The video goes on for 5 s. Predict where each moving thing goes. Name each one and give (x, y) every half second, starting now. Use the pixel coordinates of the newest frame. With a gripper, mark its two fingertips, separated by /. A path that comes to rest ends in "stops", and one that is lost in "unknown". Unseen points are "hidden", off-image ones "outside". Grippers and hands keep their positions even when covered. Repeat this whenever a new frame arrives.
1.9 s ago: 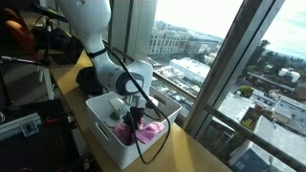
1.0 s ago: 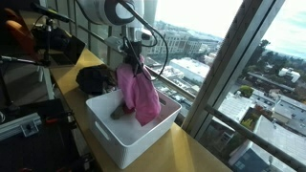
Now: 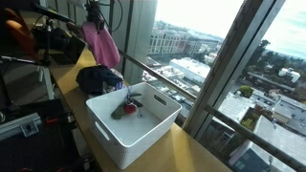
pink cloth: (101, 45) (103, 55) (100, 63) (95, 69) (94, 72) (94, 74) (95, 76) stops
brown plush toy: (78, 31) (81, 42) (79, 54) (74, 64) (72, 70) (73, 75) (75, 81) (77, 87) stops
dark navy garment: (97, 80) (97, 80) (97, 81) (97, 83) (98, 84) (99, 85) (101, 86) stops
gripper: (99, 35)/(99, 35) (103, 48)/(103, 48) (99, 59)/(99, 59) (89, 71)/(89, 71) (90, 76)/(90, 76) (91, 80)/(91, 79) (94, 81)/(89, 77) (106, 77)/(98, 71) (122, 75)/(113, 68) (138, 81)/(127, 74) (150, 87)/(138, 80)

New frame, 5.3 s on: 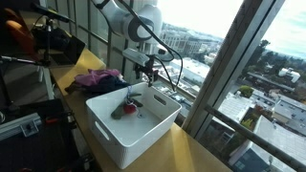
red plush radish with green leaves: (127, 107) (127, 107) (127, 107) (127, 107) (127, 107) (125, 106) (123, 107) (124, 107) (130, 96) (139, 75) (131, 71)
gripper: (150, 86)/(138, 80) (150, 86)/(139, 80) (151, 90)/(140, 83) (154, 99)/(143, 92) (150, 103)/(140, 94) (141, 106)/(132, 97) (134, 114)/(126, 104) (131, 114)/(128, 107) (135, 107)/(134, 104) (144, 78)/(143, 76) (138, 62)/(137, 61)

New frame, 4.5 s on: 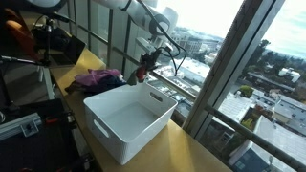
pink cloth: (96, 77) (96, 77) (96, 77) (95, 78) (92, 80) (89, 82) (88, 82) (90, 81) stops
brown plush toy: (77, 87) (77, 87) (77, 87) (76, 87) (73, 88) (71, 88) stops
red plush radish with green leaves: (139, 74) (130, 71) (121, 67) (113, 69) (107, 79) (101, 89) (99, 88) (98, 84) stops
dark navy garment: (102, 86) (102, 86) (102, 86) (102, 86) (99, 88) (97, 89) stops
gripper: (144, 76)/(143, 74) (138, 62)/(136, 60) (129, 60)/(127, 59) (117, 70)/(116, 69) (107, 87)/(105, 86) (104, 98)/(102, 96) (105, 99)/(97, 93) (105, 84)/(94, 78) (107, 72)/(95, 68) (110, 66)/(97, 63) (108, 71)/(95, 69)

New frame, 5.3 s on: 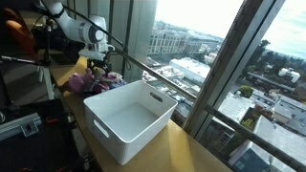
pink cloth: (92, 80) (90, 84) (93, 84) (95, 84) (96, 84) (101, 80) (108, 76) (122, 66) (137, 68) (142, 85) (139, 105)
brown plush toy: (70, 88) (71, 88) (74, 86) (77, 86) (78, 86) (80, 86) stops
red plush radish with green leaves: (97, 82) (98, 86) (102, 86) (105, 86) (106, 86) (106, 84) (107, 83) (108, 84) stops
gripper: (107, 77)/(94, 74) (108, 92)/(96, 88) (108, 93)/(99, 90) (108, 92)/(105, 91) (108, 91)/(107, 91) (112, 83)/(112, 83) (114, 75)/(114, 75) (124, 65)/(124, 65) (151, 57)/(151, 57) (147, 91)/(147, 91) (150, 98)/(141, 94)

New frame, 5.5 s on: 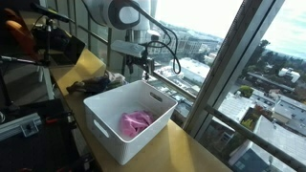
red plush radish with green leaves: (109, 86) (109, 87) (108, 87) (108, 88) (108, 88) (109, 89) (112, 85) (122, 66) (145, 36) (148, 45) (142, 70)
purple patterned cloth: (117, 86) (117, 86) (117, 87) (117, 87) (117, 87) (117, 87) (118, 86) (124, 79) (134, 68) (137, 74) (136, 88)
gripper: (148, 79)/(133, 74) (119, 82)/(106, 79) (114, 90)/(101, 86) (115, 93)/(102, 89) (115, 92)/(106, 89) (114, 91)/(112, 90) (117, 83)/(115, 82) (127, 62)/(125, 62) (155, 29)/(152, 29) (173, 18)/(169, 18) (156, 61)/(153, 60)

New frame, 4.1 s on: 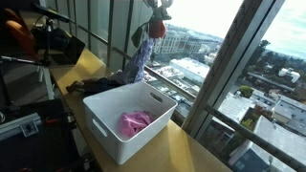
brown plush toy: (81, 85) (82, 85) (83, 85) (83, 85) (83, 85) (83, 85) (83, 85) (83, 85) (84, 84) (87, 83) (90, 83)
red plush radish with green leaves: (152, 28) (146, 52) (141, 76) (125, 117) (122, 116) stops
purple patterned cloth: (137, 64) (137, 78) (136, 91) (134, 94) (134, 95) (134, 95) (134, 95) (134, 95) (134, 93) (133, 89) (133, 86)
gripper: (163, 18)/(160, 18) (171, 28)/(167, 28) (151, 70)/(148, 69) (144, 81)/(134, 77) (136, 69)/(121, 64) (123, 70)/(109, 70) (123, 70)/(111, 72) (129, 79)/(117, 82) (132, 85)/(122, 88) (128, 86)/(125, 87) (128, 67)/(126, 67)

